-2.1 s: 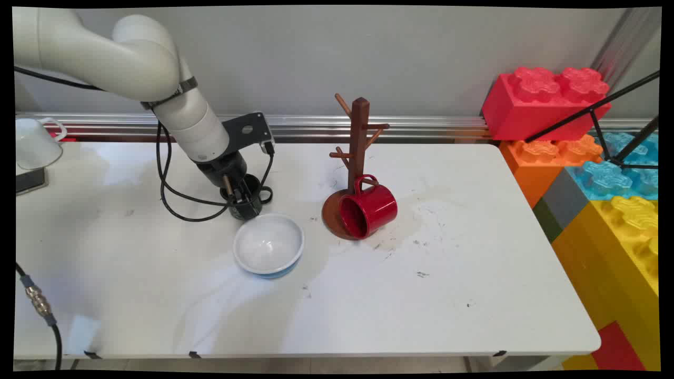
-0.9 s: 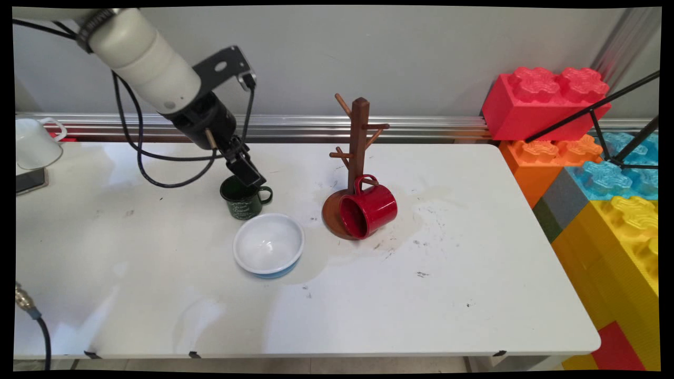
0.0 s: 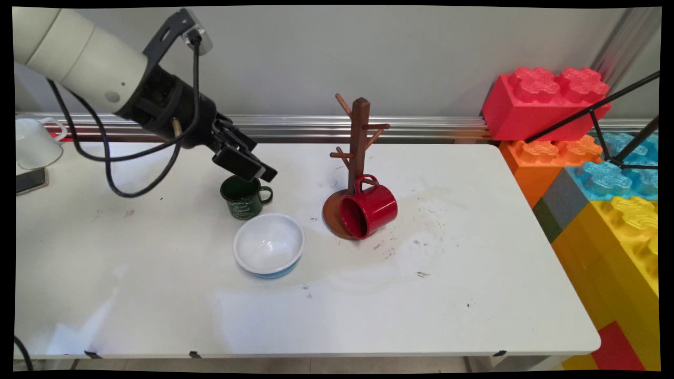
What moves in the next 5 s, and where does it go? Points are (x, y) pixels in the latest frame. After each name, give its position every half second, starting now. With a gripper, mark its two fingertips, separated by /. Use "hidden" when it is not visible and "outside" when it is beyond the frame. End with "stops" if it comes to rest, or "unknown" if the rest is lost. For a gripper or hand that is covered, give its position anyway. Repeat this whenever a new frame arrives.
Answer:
black two-finger gripper: (271, 175)/(259, 160) (296, 184)/(283, 170) (325, 192)/(309, 177) (348, 201)/(329, 186) (365, 209)/(344, 194) (377, 215)/(356, 201) (384, 221)/(362, 205) (391, 220)/(367, 204) (396, 219)/(371, 203) (387, 218)/(376, 211) (381, 220)/(376, 216)

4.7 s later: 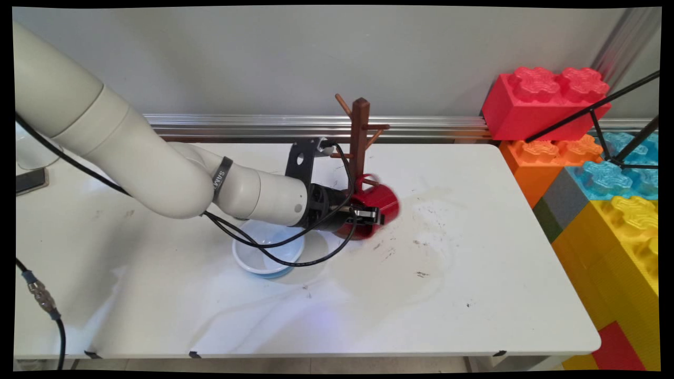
red mug: (371, 210) (370, 211) (374, 208) (380, 209) (389, 216) (398, 224) (393, 226) (382, 220) (367, 214) (351, 223) (345, 244)
black two-finger gripper: (383, 218)/(378, 214) (379, 221)/(375, 217) (382, 219)/(378, 215) (387, 218)/(383, 214) (397, 222)/(393, 218) (407, 229)/(402, 225) (402, 228)/(398, 224) (392, 221)/(387, 217) (376, 218)/(372, 215) (363, 233)/(358, 229) (360, 259)/(356, 255)

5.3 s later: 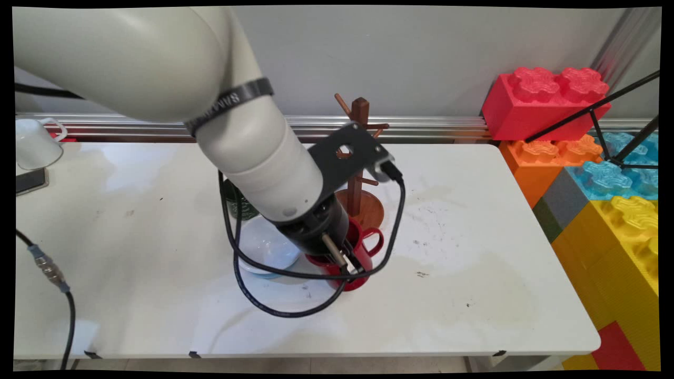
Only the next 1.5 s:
red mug: (342, 256) (337, 268) (334, 274) (335, 276)
black two-finger gripper: (359, 273)/(355, 268) (356, 289)/(352, 285) (354, 295)/(350, 291) (354, 297)/(350, 293)

